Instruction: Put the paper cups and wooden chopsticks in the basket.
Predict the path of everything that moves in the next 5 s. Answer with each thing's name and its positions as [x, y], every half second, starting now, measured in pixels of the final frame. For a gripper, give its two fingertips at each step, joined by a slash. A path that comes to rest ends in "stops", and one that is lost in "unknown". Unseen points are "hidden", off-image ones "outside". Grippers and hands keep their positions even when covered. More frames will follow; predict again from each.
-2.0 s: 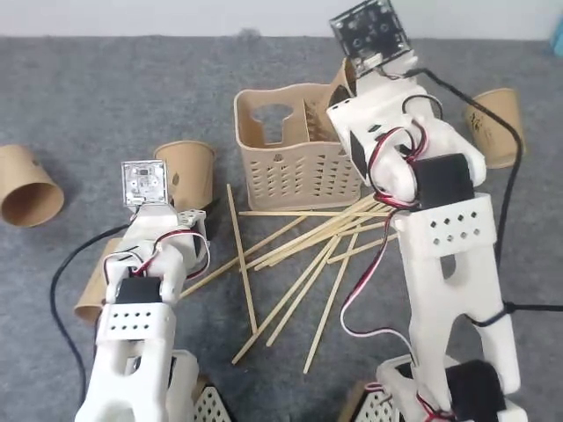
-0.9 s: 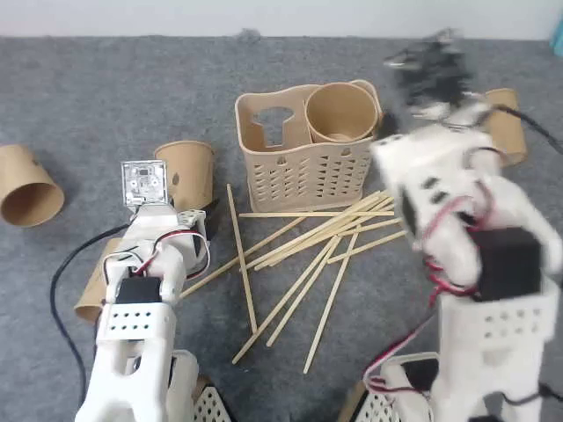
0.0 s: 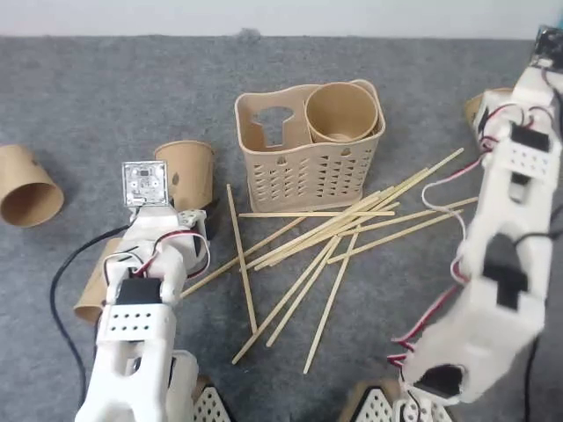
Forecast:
brown paper cup: [497, 128] [515, 152] [532, 175] [543, 189] hidden hidden hidden hidden hidden [530, 180] [445, 132]
right gripper: [482, 134]/[515, 139] [490, 138]/[522, 146] [498, 142]/[530, 152] [503, 145]/[535, 156] outside outside outside outside outside [551, 183]/[561, 186] [467, 141]/[480, 143]

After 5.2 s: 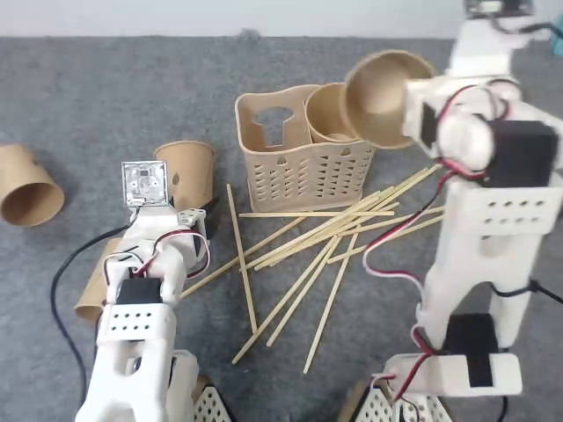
brown paper cup: [389, 100] [357, 104] [342, 109] [340, 118] stops
brown paper cup: [107, 281] [107, 281] [107, 281] [107, 281] [107, 281] [109, 282] [115, 283] [122, 284] [116, 274] [90, 250] [88, 231]
left gripper: [180, 207]/[218, 198] [182, 207]/[219, 198] [182, 207]/[220, 199] [182, 207]/[220, 199] [180, 207]/[218, 198] [167, 213]/[204, 204] [131, 245]/[165, 242] [95, 278]/[126, 280] [97, 297]/[121, 309] [76, 273]/[97, 277] [79, 252]/[103, 241]
right gripper: [412, 113]/[425, 114] [380, 109]/[393, 110] [373, 100]/[392, 102] [437, 89]/[464, 94] [427, 218]/[449, 217] [404, 262]/[420, 260] [403, 264]/[418, 261] stops

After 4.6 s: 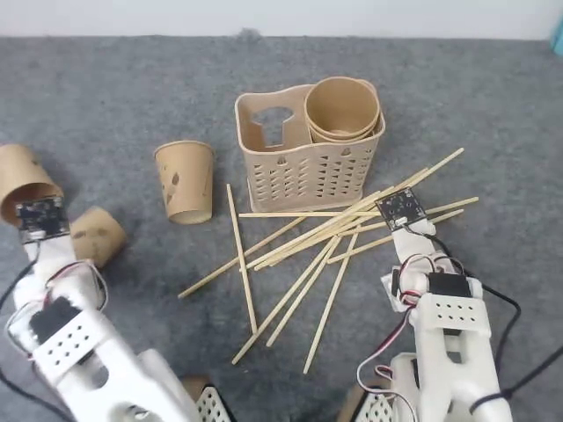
brown paper cup: [84, 244] [89, 228] [36, 251] [49, 266] [73, 246] [92, 181] [201, 106] [259, 89] [299, 88] [323, 99] [333, 100]
left gripper: [70, 266]/[91, 268] [81, 248]/[106, 234] [60, 258]/[85, 248] [65, 267]/[83, 260] [84, 250]/[101, 250] [101, 196]/[119, 200] [197, 146]/[216, 143] [256, 122]/[275, 121] [301, 104]/[320, 108] [330, 107]/[355, 116] [327, 98]/[381, 124]

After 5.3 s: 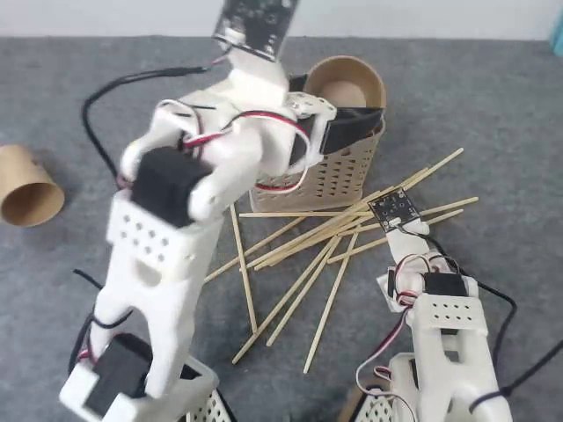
brown paper cup: [344, 98] [342, 107] [341, 112] stops
brown paper cup: [26, 186] [26, 186] [26, 186] [26, 186] [26, 186] [26, 186] [26, 186] [26, 186] [29, 184] [53, 194] [71, 201]
left gripper: [310, 76]/[384, 111] [289, 115]/[328, 132] [228, 132]/[245, 135] [115, 146]/[132, 143] [48, 206]/[67, 203] [23, 232]/[42, 233] [4, 215]/[21, 219] [5, 205]/[22, 213] [15, 193]/[30, 202] [31, 194]/[45, 198] [43, 193]/[57, 195]

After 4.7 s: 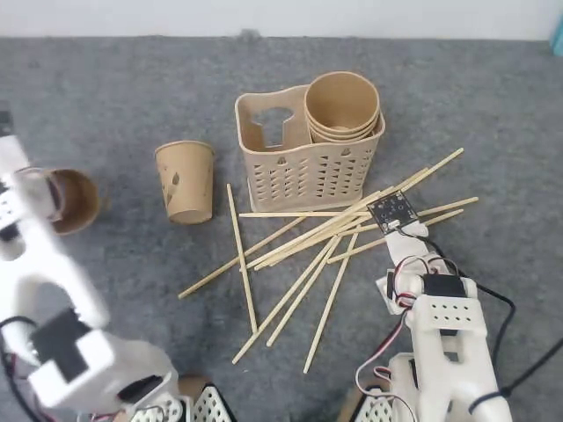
brown paper cup: [67, 201] [74, 201] [62, 207] [60, 207] [60, 207] [57, 209] [73, 178] [100, 124] [259, 95] [337, 74] [338, 72]
left gripper: [39, 195]/[53, 197] [45, 191]/[60, 194] [26, 202]/[44, 209] [19, 204]/[39, 203] [14, 200]/[31, 200] [19, 203]/[33, 202] [39, 175]/[51, 172] [69, 126]/[79, 122] [218, 105]/[228, 103] [292, 80]/[303, 78] [273, 56]/[285, 53]

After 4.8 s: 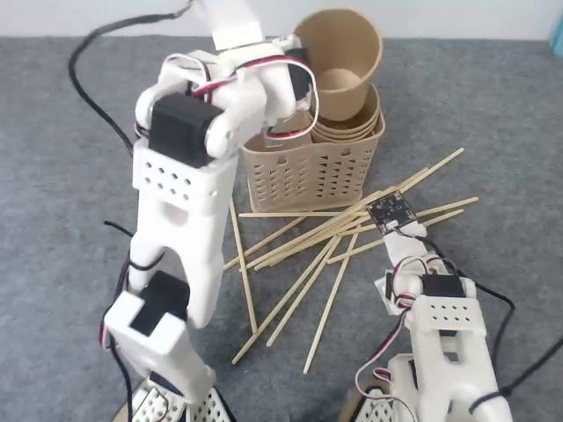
brown paper cup: [340, 124] [340, 124] [340, 124] [340, 124] [340, 124] [340, 124] [340, 124] [340, 124] [340, 124] [337, 109] [336, 100]
brown paper cup: [340, 118] [340, 118] [340, 118] [340, 118] [340, 118] [340, 118] [340, 118] [340, 118] [340, 118] [338, 103] [337, 93]
brown paper cup: [341, 112] [341, 112] [341, 112] [341, 112] [341, 112] [341, 112] [341, 112] [341, 112] [341, 112] [339, 96] [338, 87]
brown paper cup: [337, 64] [339, 83] [342, 102] [342, 105] [342, 105] [342, 105] [342, 105] [342, 105] [342, 105] [341, 89] [340, 79]
beige plastic basket: [309, 147] [309, 147] [309, 147] [309, 147] [309, 147] [309, 147] [309, 147] [309, 147] [309, 147] [307, 128] [307, 117]
left gripper: [297, 65]/[309, 63] [236, 42]/[249, 38] [175, 19]/[189, 13] [94, 110]/[107, 106] [82, 202]/[93, 198] [91, 228]/[101, 224] [91, 234]/[100, 232] [83, 236]/[93, 238] [83, 238]/[92, 244] [79, 244]/[86, 251] [75, 247]/[82, 255]
right gripper: [396, 268]/[410, 264] [395, 268]/[409, 264] [394, 268]/[408, 264] [394, 268]/[408, 264] [394, 268]/[408, 264] [394, 268]/[408, 264] [347, 267]/[359, 260] [267, 265]/[277, 254] [221, 238]/[231, 226] [214, 193]/[235, 174] [211, 169]/[239, 149]

